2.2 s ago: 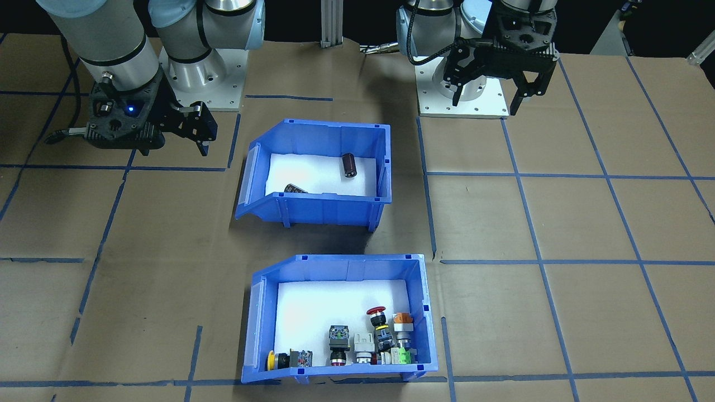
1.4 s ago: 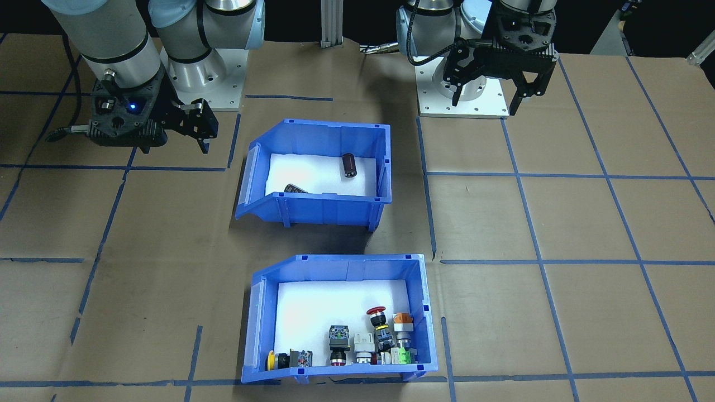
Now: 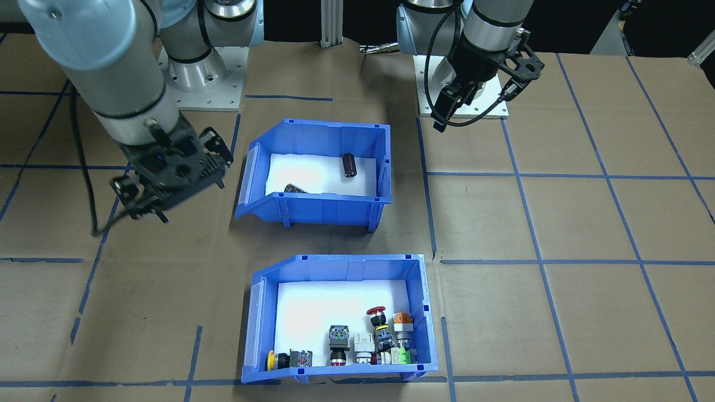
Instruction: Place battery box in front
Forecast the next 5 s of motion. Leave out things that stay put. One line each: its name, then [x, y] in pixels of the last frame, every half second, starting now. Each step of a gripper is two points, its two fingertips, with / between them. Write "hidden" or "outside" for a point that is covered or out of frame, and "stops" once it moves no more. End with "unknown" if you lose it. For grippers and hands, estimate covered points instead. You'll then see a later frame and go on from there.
blue bin with batteries: [317, 175] [317, 175] [317, 175] [317, 175] [317, 177] [317, 179] [318, 181] [354, 200] [390, 219] [404, 243] [368, 278]
blue bin with push buttons: [340, 319] [340, 319] [340, 319] [340, 319] [336, 319] [333, 319] [328, 318] [234, 317] [141, 315] [75, 307] [72, 287]
left gripper: [221, 185]/[164, 220] [272, 216]/[233, 242] [323, 247]/[303, 264] [373, 277]/[371, 286] [368, 277]/[366, 286] [363, 277]/[361, 286] [355, 277]/[354, 286] [250, 274]/[247, 282] [144, 270]/[140, 278] [69, 262]/[63, 270] [63, 242]/[58, 250]
right gripper: [439, 130]/[494, 112] [414, 127]/[452, 114] [388, 125]/[409, 116] [363, 123]/[368, 118] [359, 129]/[362, 125] [355, 136]/[357, 131] [351, 142]/[352, 138] [376, 159]/[378, 155] [401, 177]/[403, 171] [411, 199]/[413, 194] [386, 235]/[387, 229]

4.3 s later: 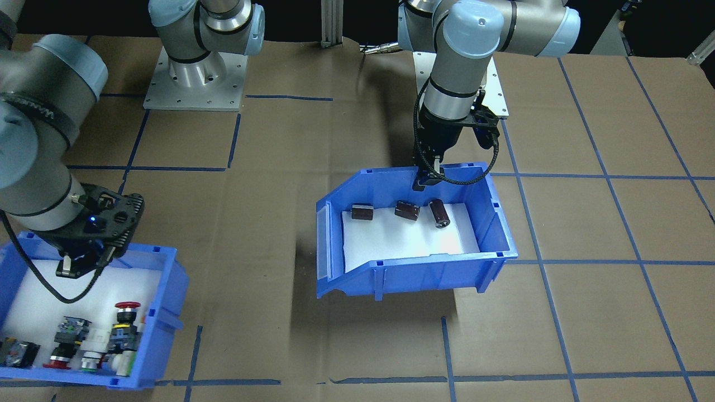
blue bin with batteries: [414, 232] [379, 267] [344, 302] [319, 326] [322, 322] stops
blue bin with push buttons: [76, 314] [73, 293] [69, 272] [69, 254] [78, 245] [107, 227] [148, 204] [191, 185] [238, 182] [274, 179] [283, 178]
left gripper: [70, 268]/[65, 276] [65, 248]/[60, 256] [60, 229]/[55, 236] [58, 212]/[54, 219] [67, 203]/[63, 210] [103, 185]/[99, 191] [154, 161]/[151, 167] [205, 142]/[203, 148] [255, 140]/[254, 146] [293, 139]/[292, 144] [301, 139]/[300, 145]
right gripper: [419, 189]/[421, 183] [393, 224]/[395, 218] [368, 260]/[369, 253] [350, 283]/[353, 276] [351, 273]/[360, 268] [377, 228]/[400, 227] [414, 165]/[458, 169] [447, 113]/[507, 119] [461, 101]/[521, 108] [470, 94]/[530, 100] [469, 97]/[528, 104]

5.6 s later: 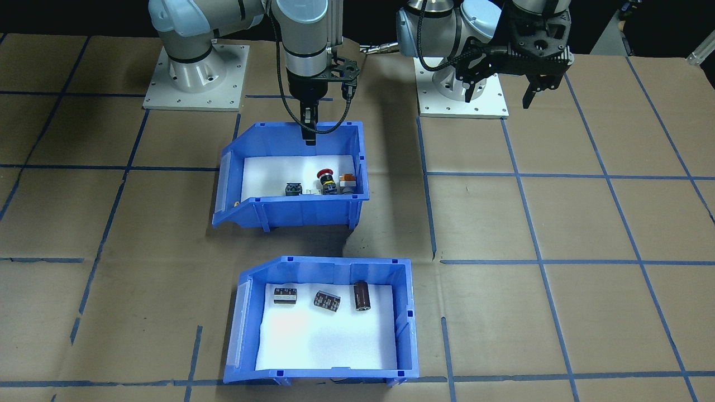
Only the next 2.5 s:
left gripper: [309, 140]/[309, 145] [274, 138]/[253, 145] [238, 137]/[197, 145] [202, 136]/[141, 145] [198, 146]/[137, 148] [194, 154]/[133, 150]

